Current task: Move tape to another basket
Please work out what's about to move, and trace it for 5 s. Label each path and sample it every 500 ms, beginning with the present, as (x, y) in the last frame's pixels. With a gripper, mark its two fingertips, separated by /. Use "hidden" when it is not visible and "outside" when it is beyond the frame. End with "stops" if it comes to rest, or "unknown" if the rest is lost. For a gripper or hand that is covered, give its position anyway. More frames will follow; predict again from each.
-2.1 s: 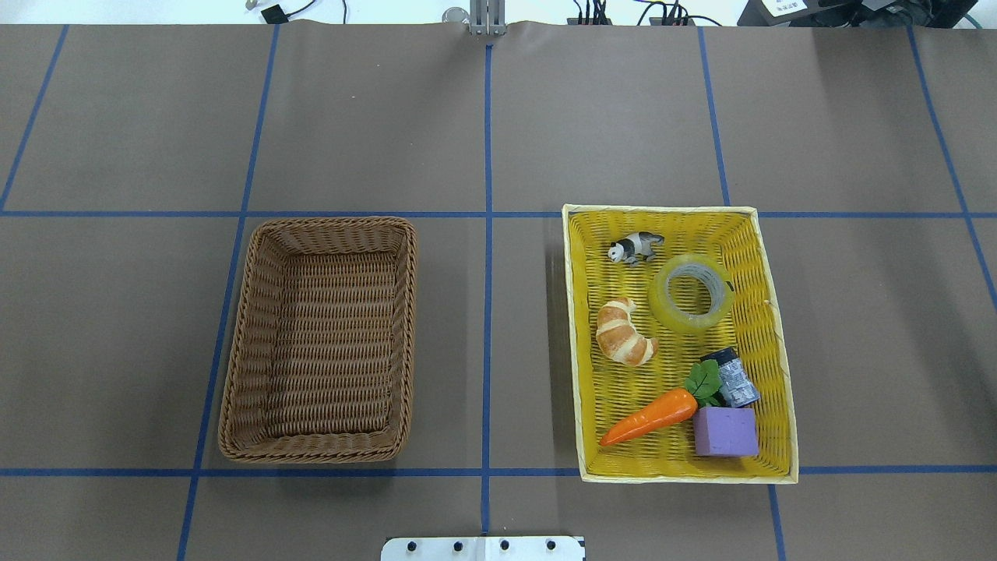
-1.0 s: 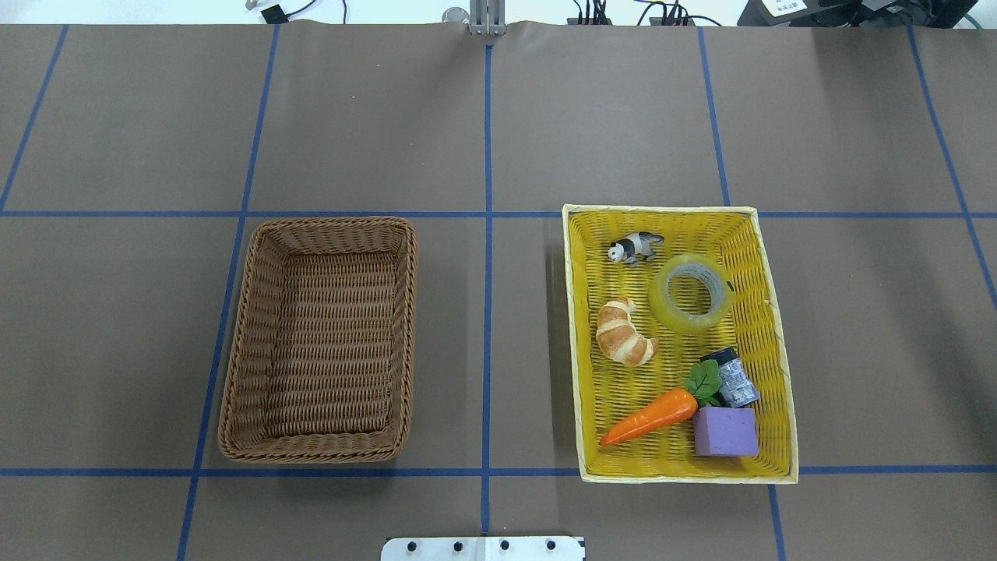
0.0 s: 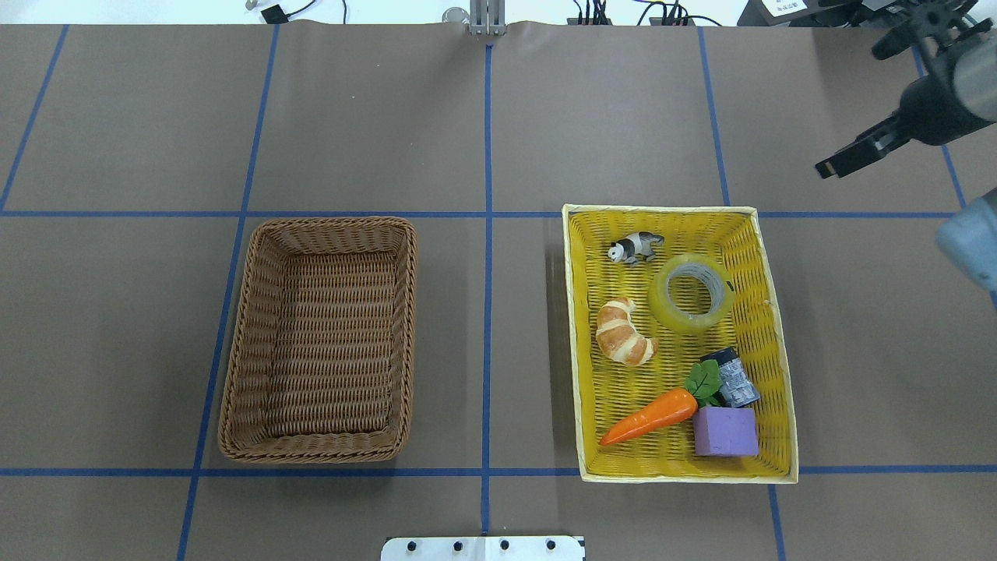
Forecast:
yellow tape roll: (690, 293) (690, 293) (690, 293) (686, 295) (699, 280) (717, 230) (694, 172) (616, 157) (532, 155) (468, 161) (445, 173)
robot's left gripper: outside outside outside outside outside outside outside outside/(35, 121) (190, 113)/(221, 112) (347, 159)/(381, 150) (378, 174)/(413, 166)
robot's right gripper: (820, 172)/(864, 141) (713, 244)/(759, 213) (695, 276)/(733, 245) (693, 300)/(720, 274) (708, 284)/(718, 275) (743, 215)/(753, 207) (713, 162)/(725, 156) (634, 156)/(648, 152) (550, 149)/(565, 147) (485, 162)/(500, 160) (470, 177)/(485, 175)

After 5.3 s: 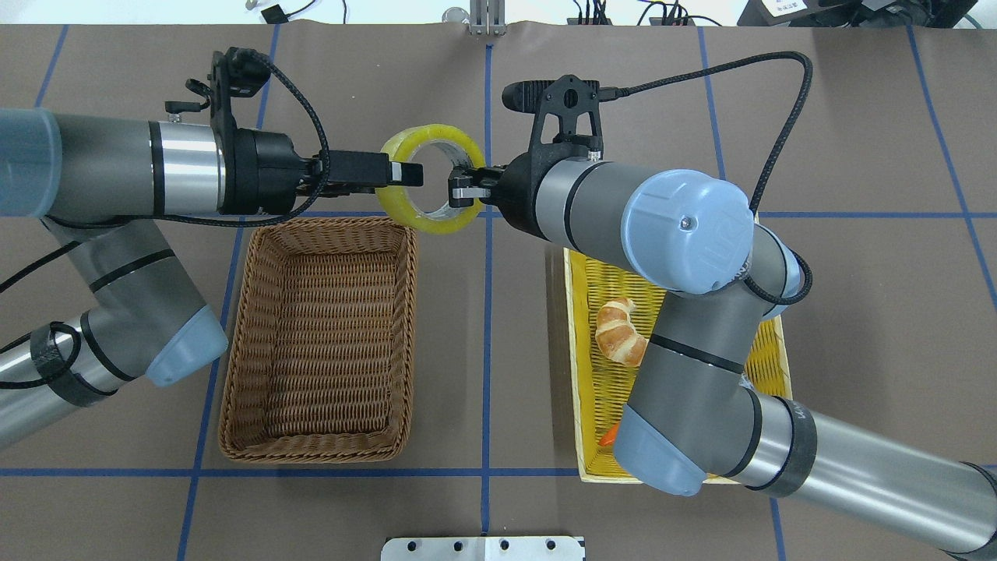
yellow tape roll: (432, 179) (426, 181) (422, 182) (389, 203) (361, 218) (351, 246) (341, 265) (343, 281) (334, 287) (316, 287) (318, 288)
robot's left gripper: (386, 181)/(421, 174) (407, 186)/(428, 183) (399, 181)/(421, 177) (367, 208)/(386, 197) (344, 227)/(358, 204) (335, 256)/(349, 236) (327, 273)/(341, 256) (328, 286)/(344, 274) (315, 284)/(339, 274) (270, 241)/(300, 235) (198, 191)/(233, 188)
robot's right gripper: (458, 176)/(473, 175) (451, 186)/(468, 184) (452, 210)/(517, 199) (566, 127)/(629, 127) (711, 80)/(769, 81) (884, 93)/(944, 83) outside outside outside outside outside

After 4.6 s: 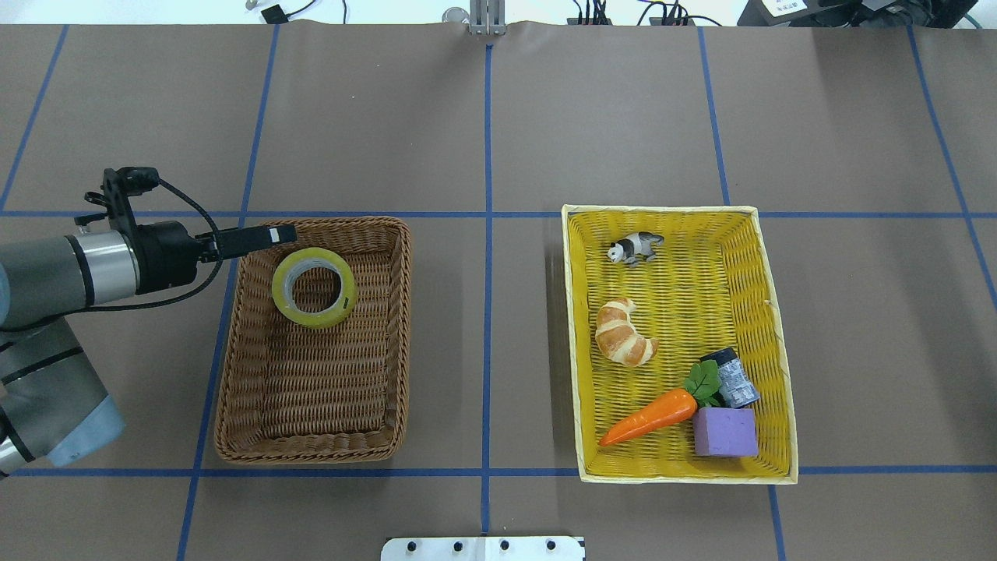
robot's left gripper: (262, 234)/(293, 229) (183, 183)/(220, 181) outside/(41, 136) outside outside outside outside outside outside outside outside

